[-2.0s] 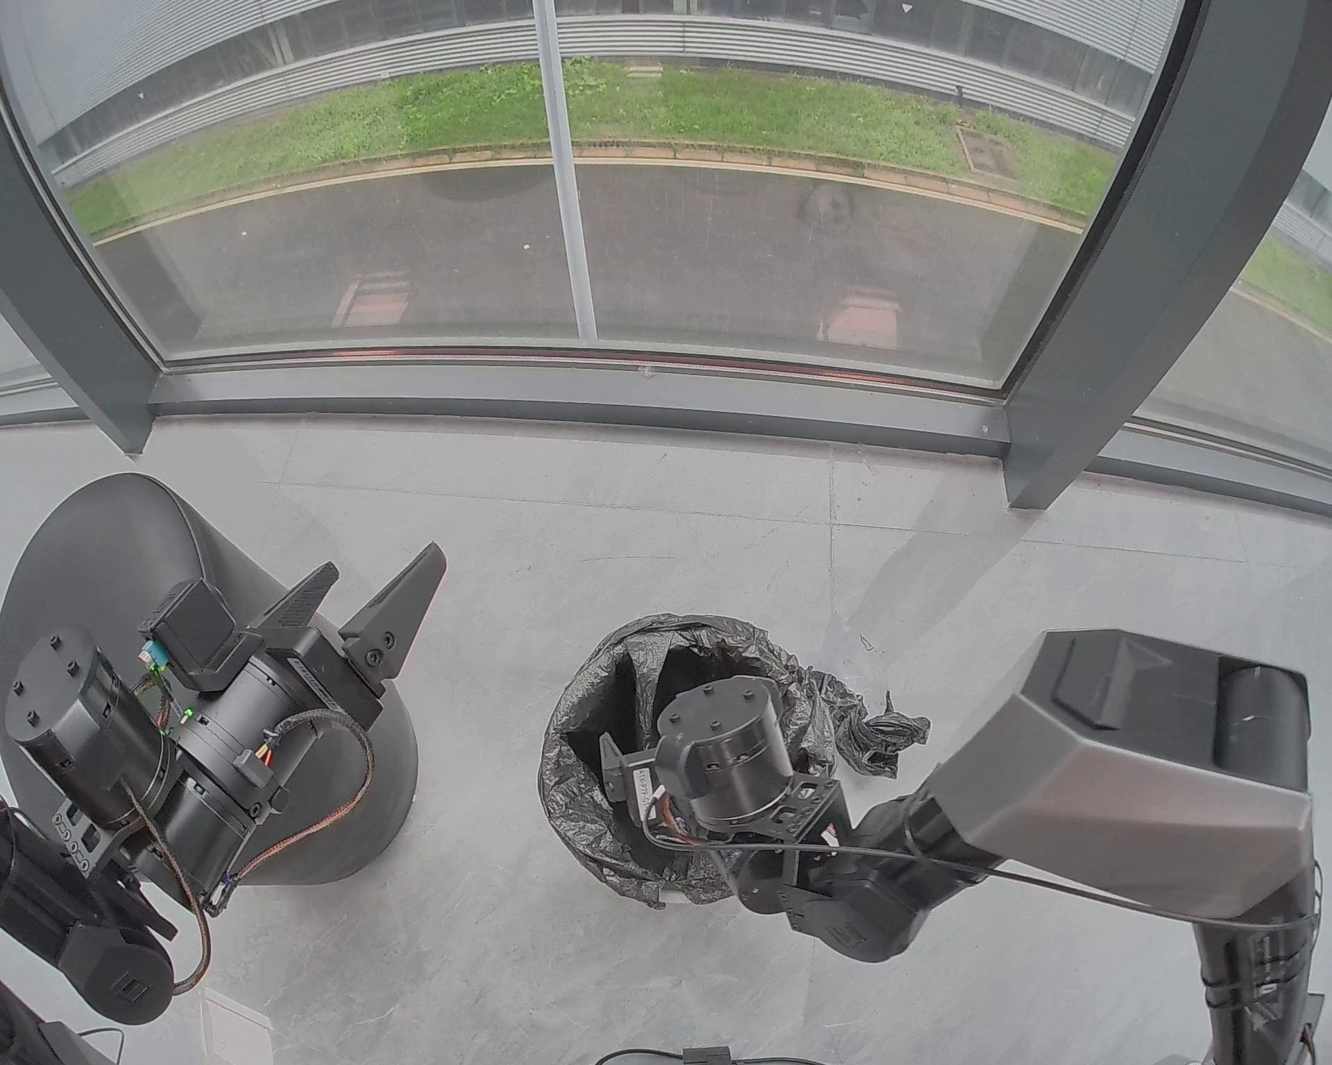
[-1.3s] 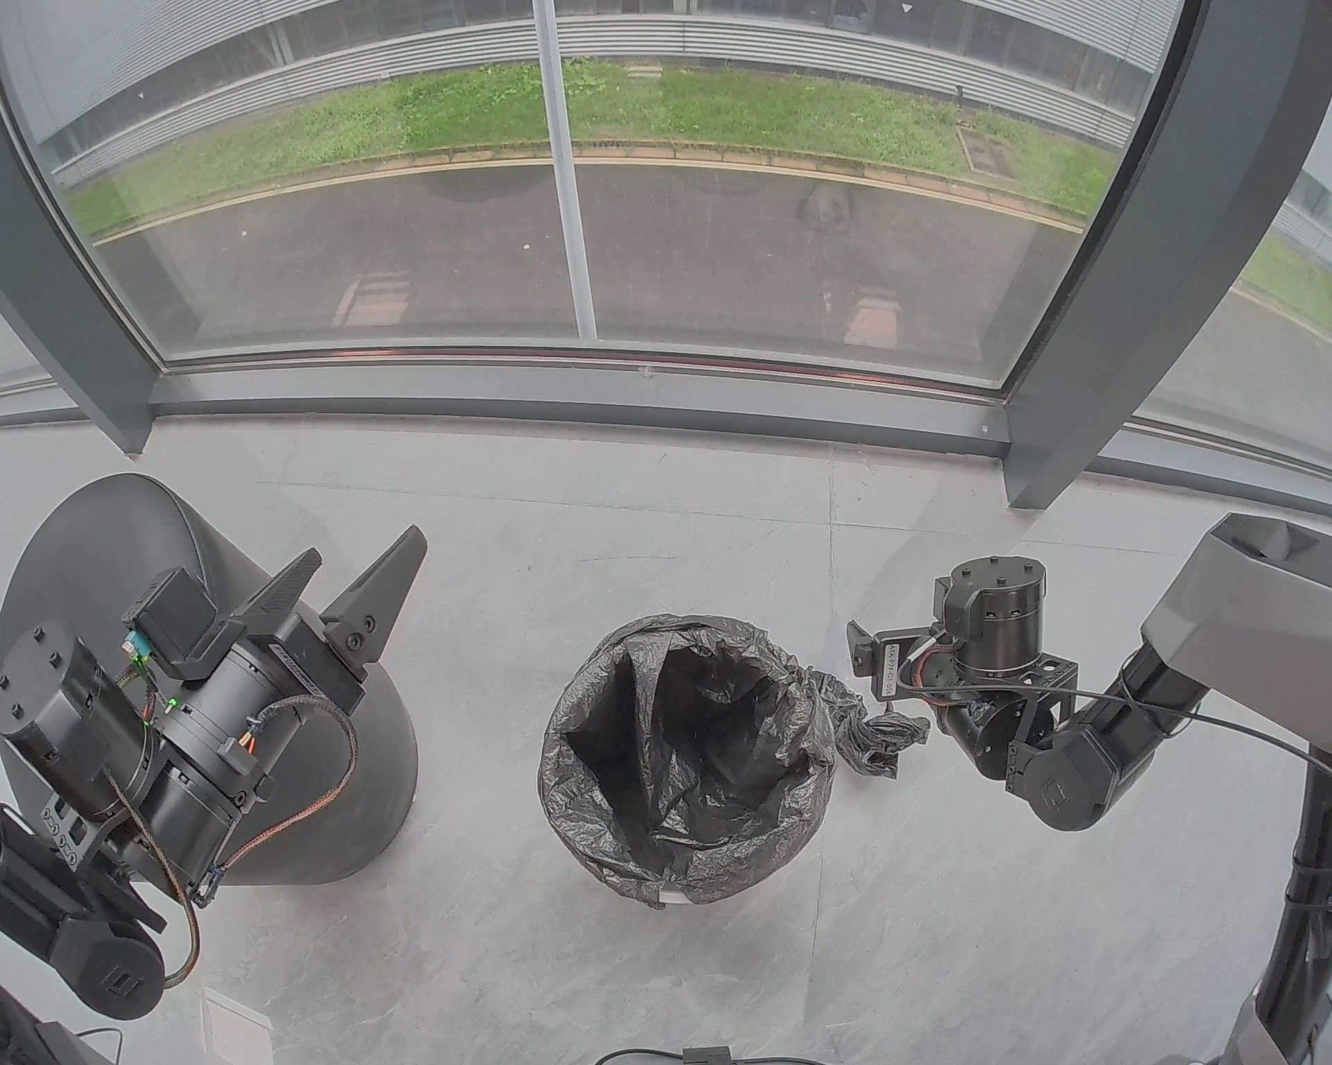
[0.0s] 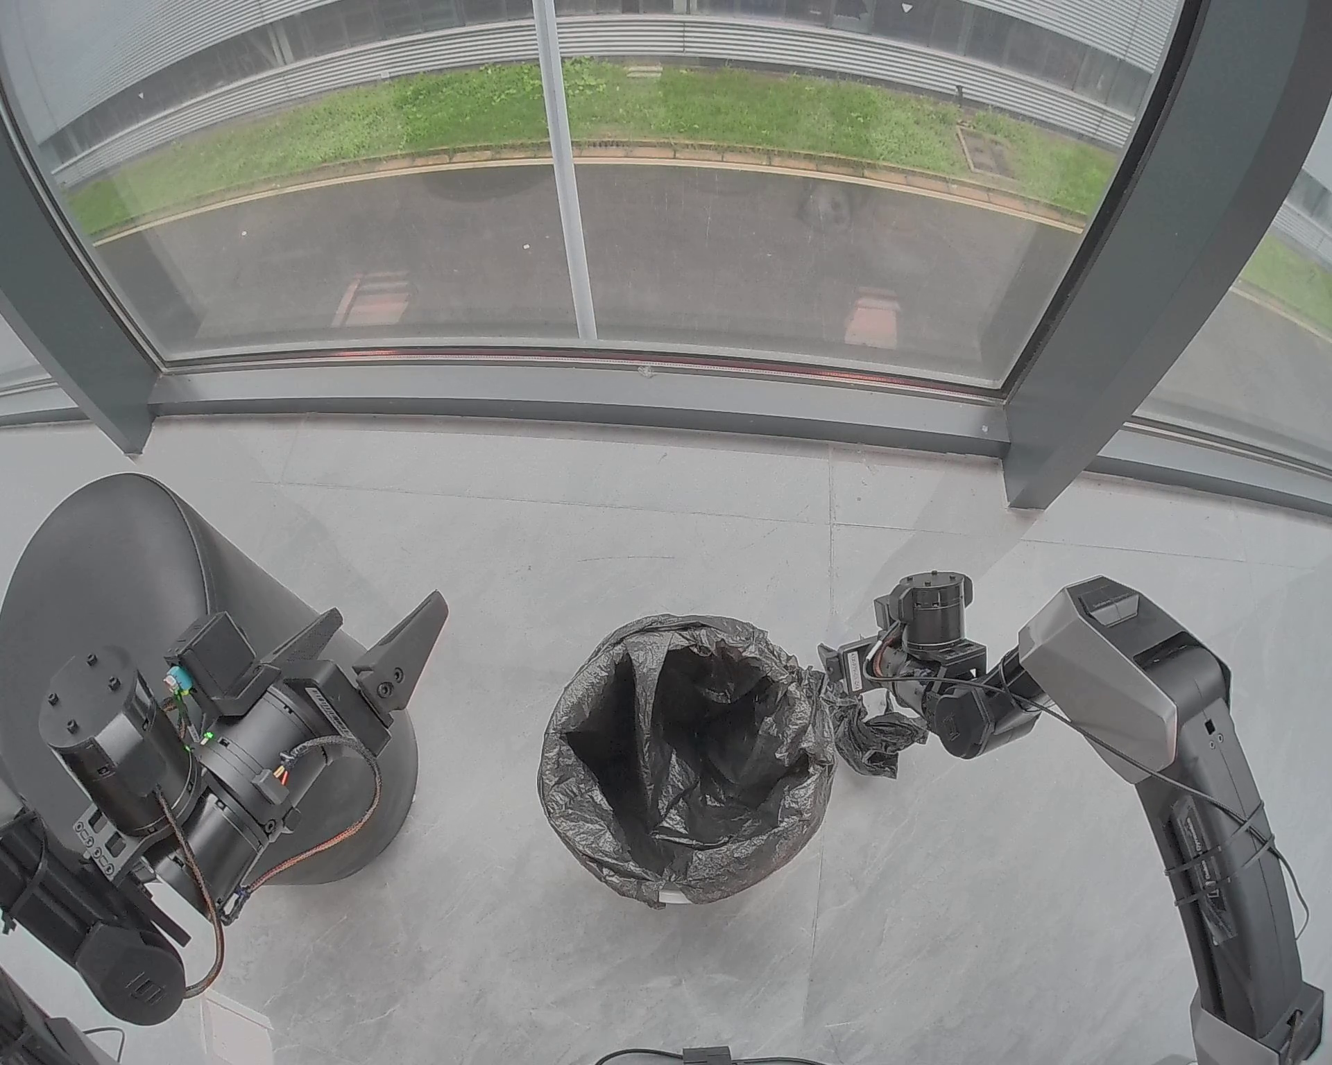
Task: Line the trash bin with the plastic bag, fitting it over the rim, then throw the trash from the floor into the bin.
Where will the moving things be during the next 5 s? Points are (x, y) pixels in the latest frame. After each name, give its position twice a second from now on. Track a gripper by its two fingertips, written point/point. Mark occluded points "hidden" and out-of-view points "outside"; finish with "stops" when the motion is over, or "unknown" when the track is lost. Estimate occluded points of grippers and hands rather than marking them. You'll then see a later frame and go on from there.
crumpled black and white plastic trash: (860, 722) (860, 722) (865, 721) (882, 677) (886, 629) (791, 698) (725, 729) (703, 741) (703, 753) (703, 775) (703, 777)
robot's left gripper: (348, 628)/(446, 615) (349, 629)/(447, 617) (349, 629)/(446, 617) (346, 626)/(444, 613) (334, 616)/(430, 601) (202, 538)/(285, 497) (51, 423)/(80, 344) (24, 409)/(46, 327) (27, 413)/(50, 331) stops
robot's right gripper: (825, 650)/(899, 629) (816, 653)/(888, 633) (841, 653)/(859, 648) (856, 629)/(861, 628) (875, 534)/(882, 532) (744, 596)/(753, 592) (642, 647)/(650, 643) (658, 683)/(665, 680) (619, 707)/(697, 671) (595, 737)/(698, 692) (608, 775)/(702, 731)

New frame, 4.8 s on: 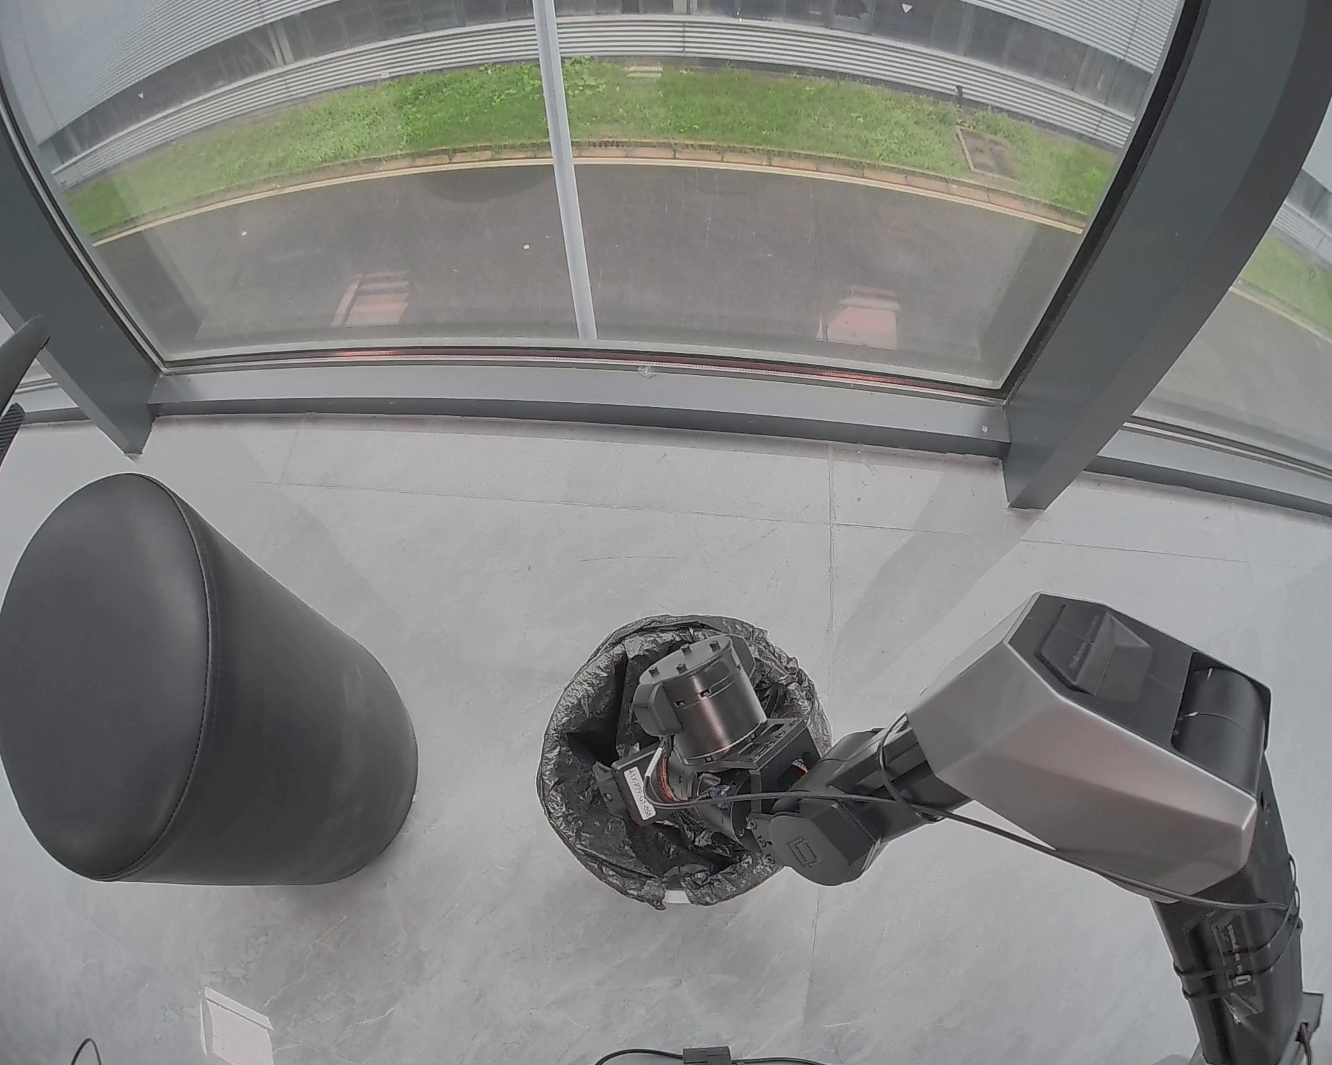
robot's left gripper: (30, 417)/(53, 335) (34, 421)/(58, 340) (44, 431)/(71, 352) (44, 430)/(70, 351) (60, 445)/(89, 380) (69, 460)/(103, 406) (50, 486)/(113, 488) outside/(67, 679) (5, 831)/(86, 926) (18, 854)/(104, 907) (72, 894)/(165, 948)
robot's right gripper: (603, 767)/(701, 722) (606, 778)/(697, 737) (607, 772)/(694, 735) (606, 759)/(699, 728) (630, 720)/(738, 686) (824, 548)/(938, 537) (1206, 454)/(1288, 475) outside outside outside (1320, 818)/outside

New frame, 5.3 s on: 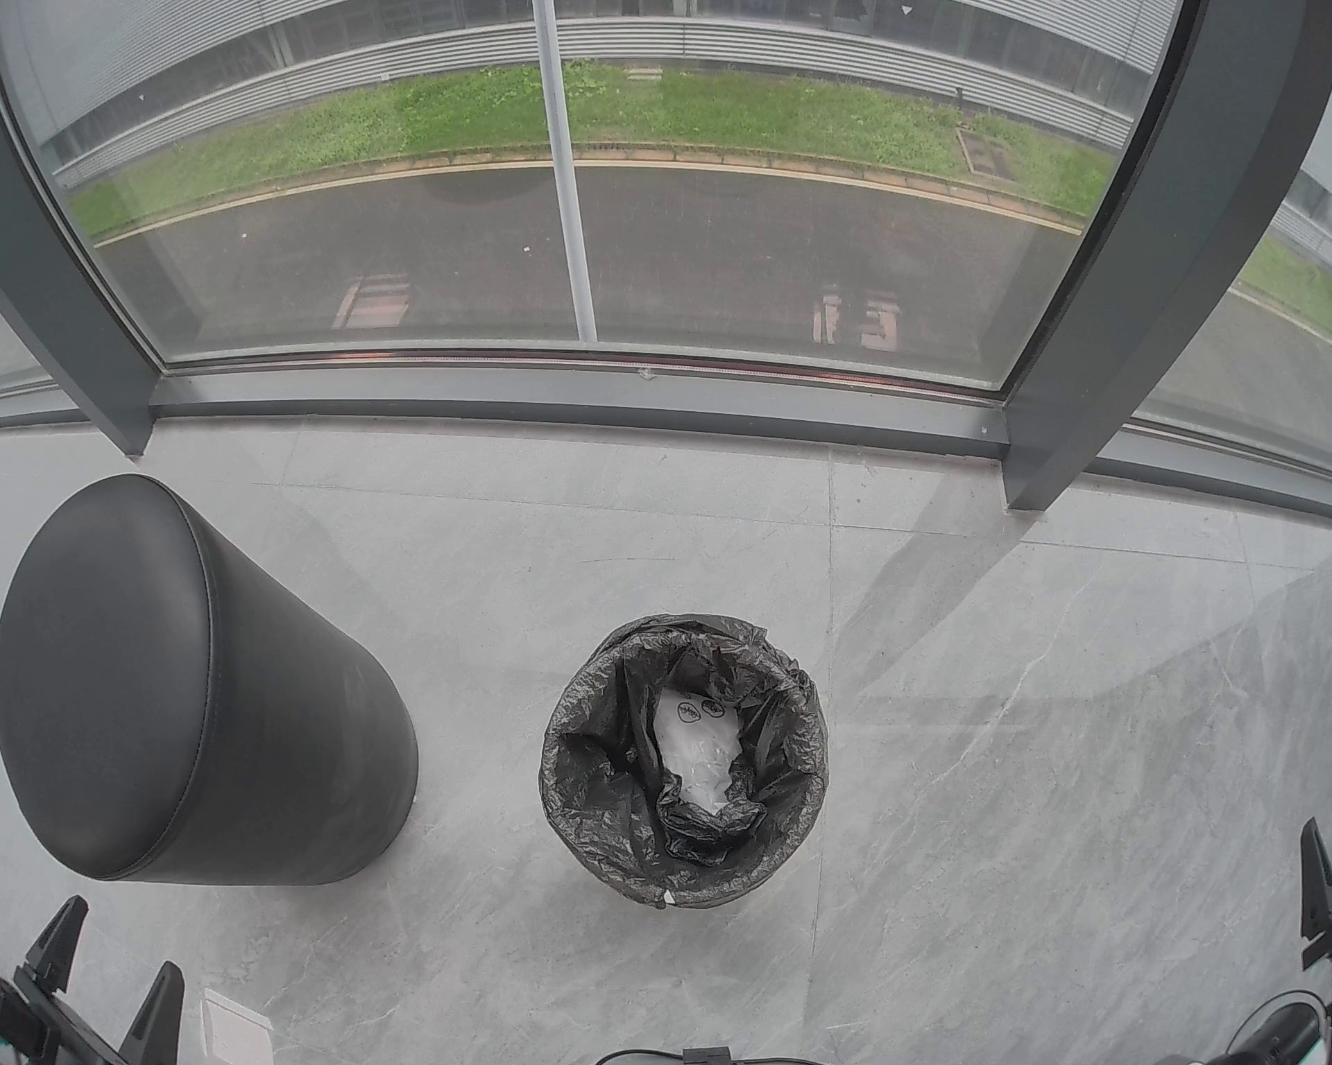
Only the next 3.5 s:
robot's right gripper: (1315, 822)/outside (1316, 819)/outside (1304, 833)/outside (1292, 847)/outside (1311, 834)/outside outside (1302, 848)/outside (1277, 870)/outside

